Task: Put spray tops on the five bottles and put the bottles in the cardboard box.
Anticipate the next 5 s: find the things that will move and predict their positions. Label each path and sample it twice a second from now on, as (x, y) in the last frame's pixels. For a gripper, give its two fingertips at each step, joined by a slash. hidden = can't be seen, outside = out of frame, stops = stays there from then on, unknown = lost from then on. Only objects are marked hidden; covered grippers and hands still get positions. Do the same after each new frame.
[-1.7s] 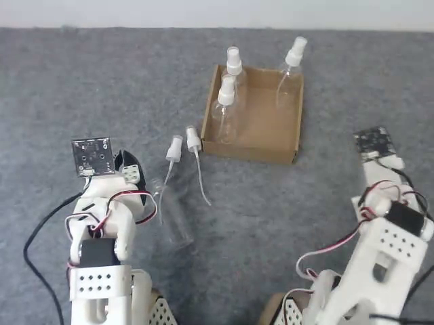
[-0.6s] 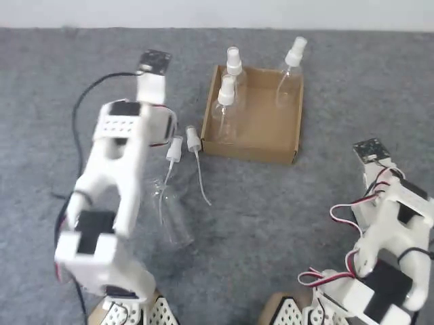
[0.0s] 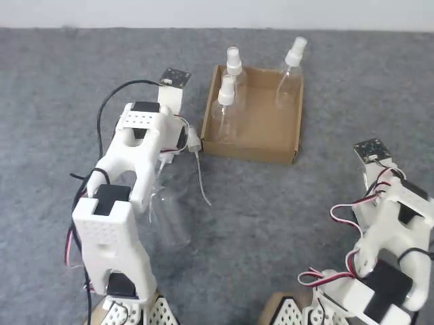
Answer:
white spray top with tube: (161, 168) (155, 136) (130, 165) (124, 190) (124, 194) (124, 194) (124, 194) (123, 192) (112, 183) (94, 165) (97, 148)
clear plastic bottle: hidden (376, 196) (376, 196) (376, 191) hidden hidden hidden hidden hidden hidden (181, 209)
left gripper: (168, 147)/(180, 148) (157, 109)/(170, 110) (129, 133)/(143, 134) (120, 160)/(135, 161) (120, 165)/(134, 166) (120, 165)/(134, 166) (120, 165)/(134, 166) (119, 163)/(133, 163) (106, 148)/(121, 147) (83, 124)/(101, 121) (82, 110)/(103, 106)
right gripper: (363, 207)/(380, 200) (364, 207)/(384, 199) (365, 207)/(385, 199) (364, 190)/(388, 183) (360, 187)/(384, 182) (354, 188)/(379, 185) (351, 186)/(377, 183) (295, 180)/(322, 171) (233, 186)/(259, 170) (184, 205)/(205, 185) (168, 214)/(188, 191)

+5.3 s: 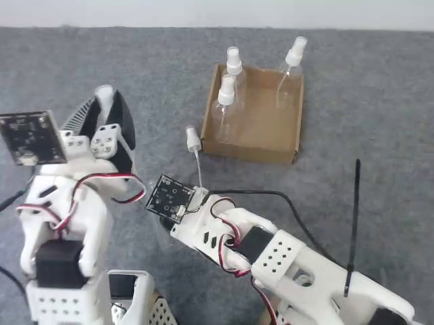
white spray top with tube: (111, 137) (139, 140) (154, 150) (162, 164) (172, 177) (186, 172) (192, 169) stops
clear plastic bottle: (174, 211) (175, 215) (182, 200) (183, 196) (184, 198) (194, 191) (199, 188) stops
left gripper: (96, 95)/(117, 91) (124, 103)/(144, 99) (138, 118)/(156, 114) (139, 128)/(172, 128) (108, 148)/(147, 146) (108, 162)/(143, 158) (115, 179)/(148, 176) (119, 198)/(154, 198) (120, 202)/(155, 202) stops
right gripper: (161, 218)/(180, 193) (161, 219)/(183, 195) (162, 205)/(188, 181) (162, 199)/(189, 176) (164, 201)/(190, 177) (174, 191)/(199, 167) (179, 187)/(203, 163) stops

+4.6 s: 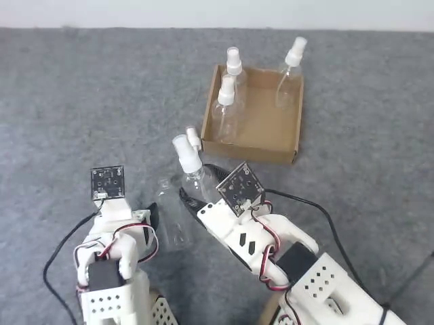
clear plastic bottle: (173, 215) (173, 215) (173, 215) (173, 215) (173, 215) (173, 215) (173, 215) (173, 215) (177, 214) (182, 213) (186, 212)
left gripper: (120, 202)/(155, 202) (120, 202)/(155, 202) (120, 202)/(155, 202) (120, 202)/(155, 202) (120, 202)/(155, 202) (120, 202)/(155, 202) (120, 202)/(155, 202) (120, 202)/(155, 202) (105, 193)/(141, 190) (85, 182)/(123, 174) (78, 165)/(117, 156)

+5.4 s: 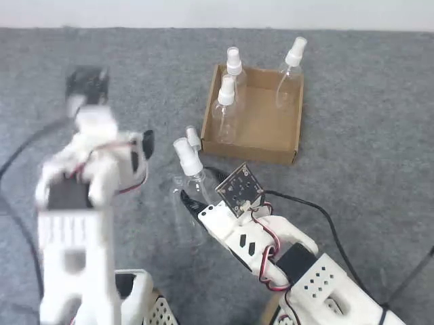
white spray top with tube: (195, 173) (195, 175) (203, 172) (199, 173) (195, 171) (191, 177) (193, 183) (198, 177) (220, 133) (215, 94) (201, 100)
clear plastic bottle: (201, 192) (203, 194) (211, 191) (207, 192) (204, 190) (200, 195) (201, 199) (206, 192) (224, 152) (219, 116) (206, 121)
left gripper: (110, 131)/(151, 131) (121, 142)/(161, 142) (122, 140)/(160, 141) (119, 143)/(157, 144) (110, 140)/(148, 139) (133, 130)/(168, 132) (148, 133)/(182, 138) (146, 137)/(182, 143) (132, 142)/(174, 147) (147, 147)/(197, 161) (162, 147)/(215, 168)
right gripper: (182, 191)/(205, 167) (183, 193)/(206, 169) (192, 192)/(215, 170) (191, 195)/(215, 173) (188, 193)/(212, 172) (183, 198)/(207, 175) (184, 202)/(208, 179) (189, 195)/(213, 172) (203, 150)/(233, 131) (197, 115)/(229, 97) (183, 122)/(216, 105)

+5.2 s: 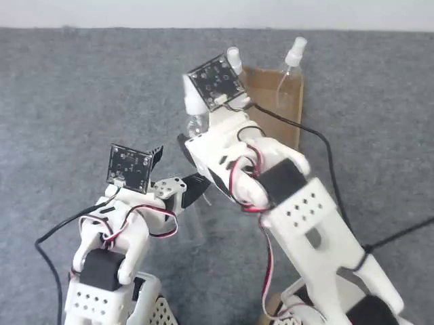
white spray top with tube: (198, 114) (220, 122) (290, 98) (297, 85) (295, 85) (297, 88) (297, 90) (297, 91) (297, 91) (298, 91) hidden
clear plastic bottle: (203, 133) (221, 137) (284, 117) (288, 103) (288, 102) (289, 106) stops
left gripper: (163, 146)/(215, 168) (162, 149)/(214, 169) (157, 147)/(203, 162) (144, 144)/(152, 145) (144, 144)/(148, 145) stops
right gripper: (180, 135)/(212, 117) (198, 134)/(231, 117) (265, 108)/(299, 100) (272, 100)/(303, 94) (272, 99)/(301, 94) (273, 102)/(302, 97) (273, 104)/(302, 99) (272, 105)/(304, 100) (272, 105)/(305, 100) (274, 97)/(309, 92) (275, 74)/(312, 69)

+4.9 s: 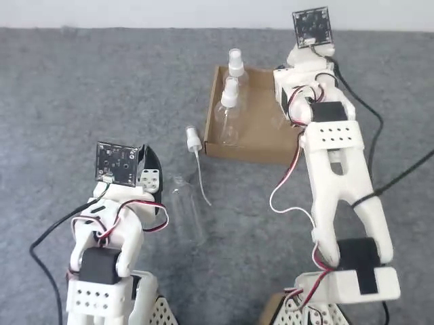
clear plastic bottle: (187, 212) (187, 212) hidden hidden (184, 220) (218, 208) (274, 187) (330, 167) (369, 165) hidden hidden
left gripper: (144, 144)/(148, 145) (140, 144)/(144, 144) (96, 143)/(101, 141) (78, 142)/(83, 140) (78, 142)/(83, 140) (87, 141)/(93, 139) (101, 139)/(109, 137) (116, 138)/(126, 136) (149, 130)/(165, 131) (164, 132)/(183, 132) (174, 137)/(189, 138)
right gripper: (278, 71)/(316, 66) (261, 88)/(298, 80) (194, 175)/(221, 159) (167, 218)/(190, 199) (168, 228)/(190, 208) (203, 217)/(225, 200) (259, 194)/(284, 181) (316, 171)/(343, 162) (353, 167)/(380, 164) (360, 167)/(386, 165) (359, 167)/(385, 165)

